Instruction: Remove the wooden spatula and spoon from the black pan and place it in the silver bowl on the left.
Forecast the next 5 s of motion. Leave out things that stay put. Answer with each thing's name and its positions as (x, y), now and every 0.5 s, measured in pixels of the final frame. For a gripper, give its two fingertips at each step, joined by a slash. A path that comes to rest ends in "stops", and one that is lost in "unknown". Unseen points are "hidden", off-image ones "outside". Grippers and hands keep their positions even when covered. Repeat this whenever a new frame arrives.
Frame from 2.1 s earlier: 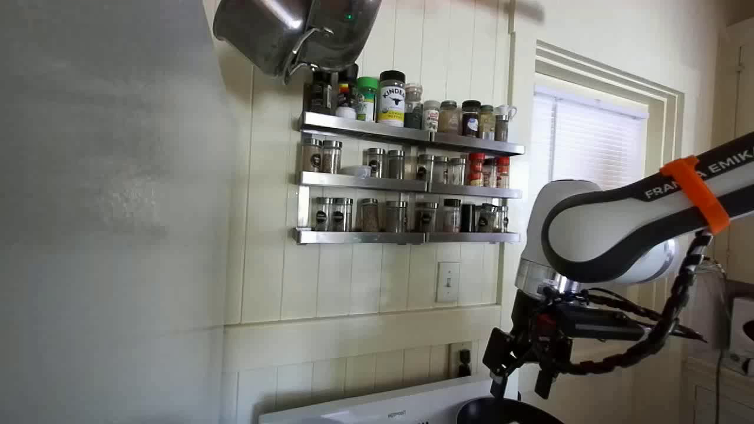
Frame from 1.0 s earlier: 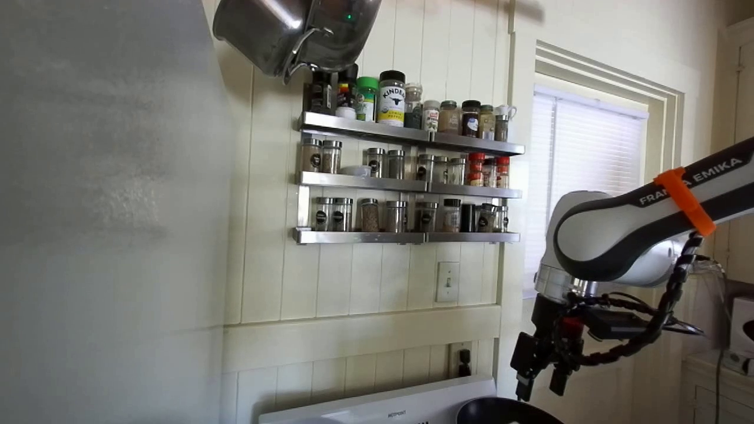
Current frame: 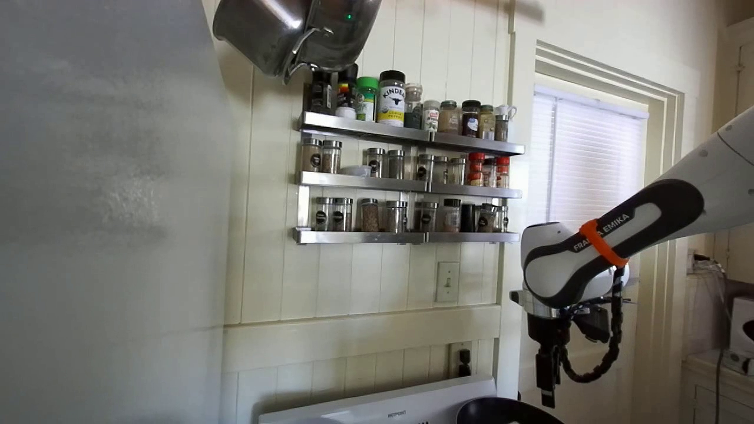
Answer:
wooden spatula: hidden hidden hidden hidden hidden hidden (563, 403) (538, 391) (492, 395) hidden hidden
gripper: (555, 383)/(550, 405) (564, 400)/outside (564, 417)/outside outside outside (554, 400)/(555, 407) (570, 400)/(572, 406) (544, 386)/(547, 392) (497, 391)/(500, 397) (448, 390)/(450, 396) (407, 416)/outside

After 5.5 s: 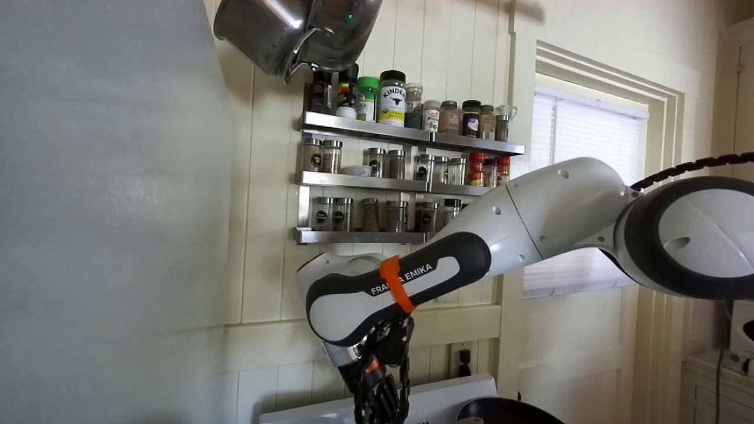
gripper: outside outside outside outside outside (411, 400)/outside (420, 368)/(393, 385) (447, 357)/(425, 374) (500, 398)/(491, 421) outside (587, 402)/outside

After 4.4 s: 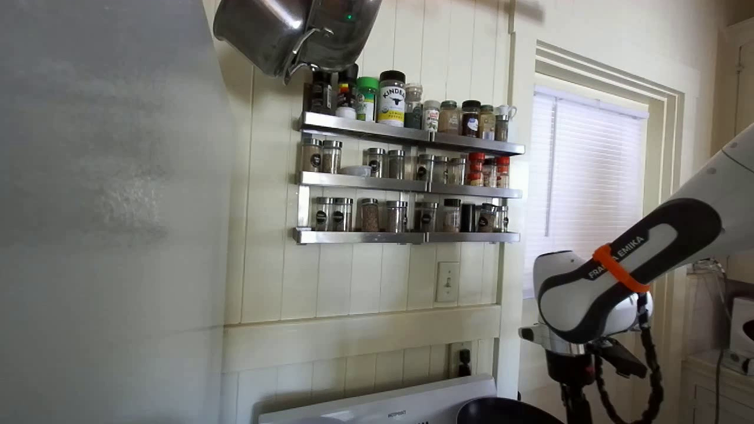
gripper: outside (589, 402)/outside (548, 388)/(567, 418) (523, 416)/outside (508, 423)/outside (498, 421)/outside outside outside outside outside (513, 404)/(516, 407)

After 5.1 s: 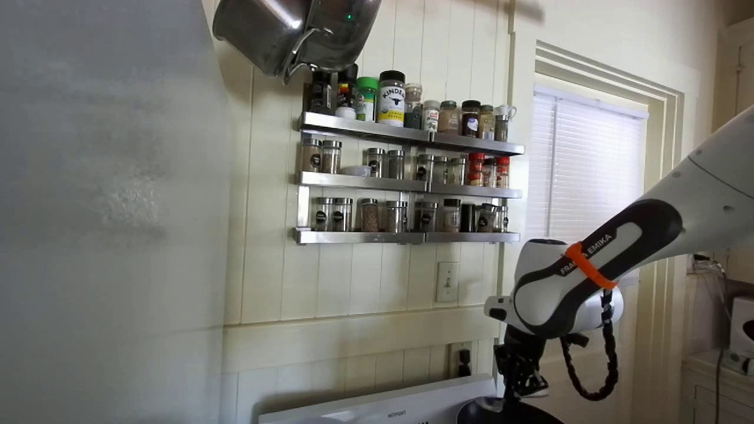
metal spoon: (508, 400) (484, 395) (457, 405) (430, 410) (402, 414) (378, 418) (384, 422) hidden hidden hidden hidden
gripper: (509, 400)/(512, 403) (484, 391)/(488, 394) (453, 404)/(456, 407) (434, 416)/(435, 420) (394, 407)/(395, 411) (370, 422)/outside outside outside outside (366, 394)/outside (450, 380)/outside

